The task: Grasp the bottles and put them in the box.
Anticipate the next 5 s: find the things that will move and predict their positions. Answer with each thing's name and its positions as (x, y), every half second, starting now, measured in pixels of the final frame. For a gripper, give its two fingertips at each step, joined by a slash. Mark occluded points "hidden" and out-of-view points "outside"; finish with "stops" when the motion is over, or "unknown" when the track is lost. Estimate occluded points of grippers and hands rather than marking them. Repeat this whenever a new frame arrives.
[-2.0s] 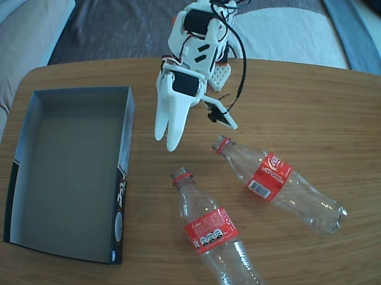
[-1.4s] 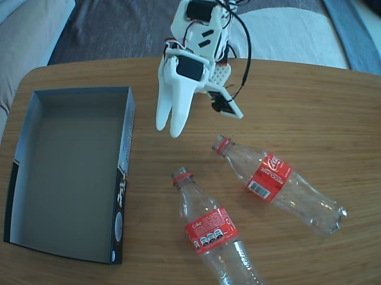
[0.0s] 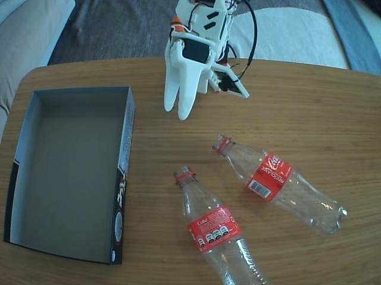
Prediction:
gripper: (170, 113)/(180, 122) (168, 114)/(188, 124) (167, 114)/(195, 125) (166, 114)/(191, 124) (167, 114)/(190, 124) (167, 114)/(190, 124) (165, 113)/(188, 126) (161, 129)/(183, 149) (168, 145)/(198, 163) (159, 162)/(202, 172) (157, 162)/(201, 169)

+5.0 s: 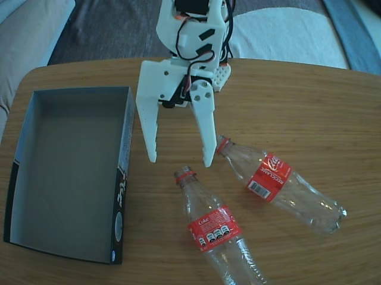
gripper: (157, 163)/(201, 169) (165, 168)/(203, 169) (171, 165)/(205, 164) (187, 165)/(220, 162) (185, 181)/(220, 178) (193, 181)/(225, 176) (188, 201)/(221, 197) (196, 204)/(228, 195) (192, 193)/(222, 184) (192, 184)/(222, 175) (193, 185)/(220, 178)

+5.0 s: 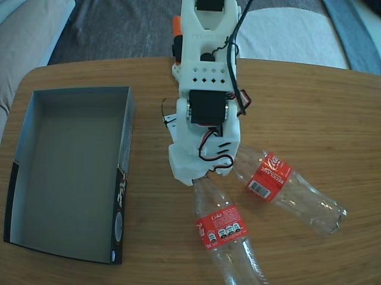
clear plastic Coke bottle: (226, 235) (202, 236) (212, 236) (207, 237) (201, 238) (192, 240) (172, 241) (167, 234) (170, 223) (176, 215) (165, 205)
gripper: (193, 185)/(222, 177) (187, 185)/(196, 183) (182, 186)/(206, 183) (183, 192)/(208, 189) (183, 189)/(198, 187) (165, 198)/(181, 198) (153, 202)/(169, 204) (153, 189)/(171, 191) (152, 165)/(172, 168) (152, 155)/(173, 158) (129, 135)/(150, 138)

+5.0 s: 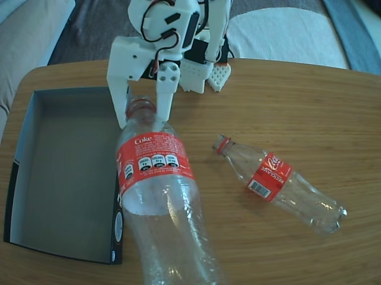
clear plastic Coke bottle: (164, 204) (155, 201) (117, 196) (95, 186) (74, 175) (63, 169) (60, 166) (66, 169) (74, 173) (75, 173) (81, 175)
gripper: (128, 133)/(148, 136) (114, 124)/(134, 126) (92, 113)/(111, 117) (73, 94)/(89, 101) (79, 92)/(93, 99) (79, 98)/(93, 105) (80, 90)/(93, 97) (83, 97)/(96, 104) (87, 99)/(101, 106) (88, 100)/(101, 106) (92, 102)/(106, 108)

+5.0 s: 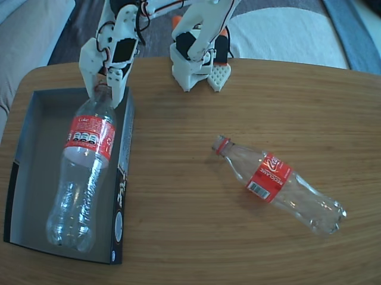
clear plastic Coke bottle: (81, 175) (76, 177) (71, 179) (79, 179) (88, 179) (91, 179) (85, 179) (80, 179) (79, 179) (78, 178) (71, 179)
gripper: (92, 102)/(106, 108) (85, 110)/(98, 116) (83, 110)/(96, 116) (83, 110)/(96, 115) (82, 109)/(96, 113) (82, 109)/(96, 113) (82, 109)/(96, 113) (82, 108)/(96, 114) (86, 109)/(99, 114) stops

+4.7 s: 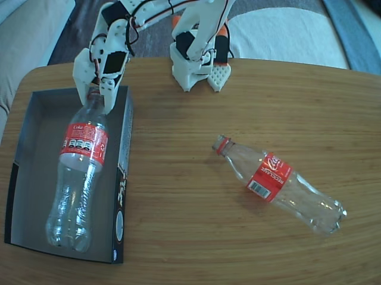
clear plastic Coke bottle: (77, 177) (68, 180) (59, 183) (67, 184) (74, 184) (77, 184) (68, 184) (76, 184) (89, 185) (77, 184) (71, 183)
gripper: (84, 109)/(97, 114) (85, 109)/(103, 118) (80, 112)/(98, 122) (68, 135)/(89, 148) (93, 162)/(120, 174) (155, 152)/(186, 156) (192, 139)/(218, 135) (223, 139)/(245, 130) (230, 140)/(250, 130) (228, 152)/(251, 142) (238, 156)/(261, 143)

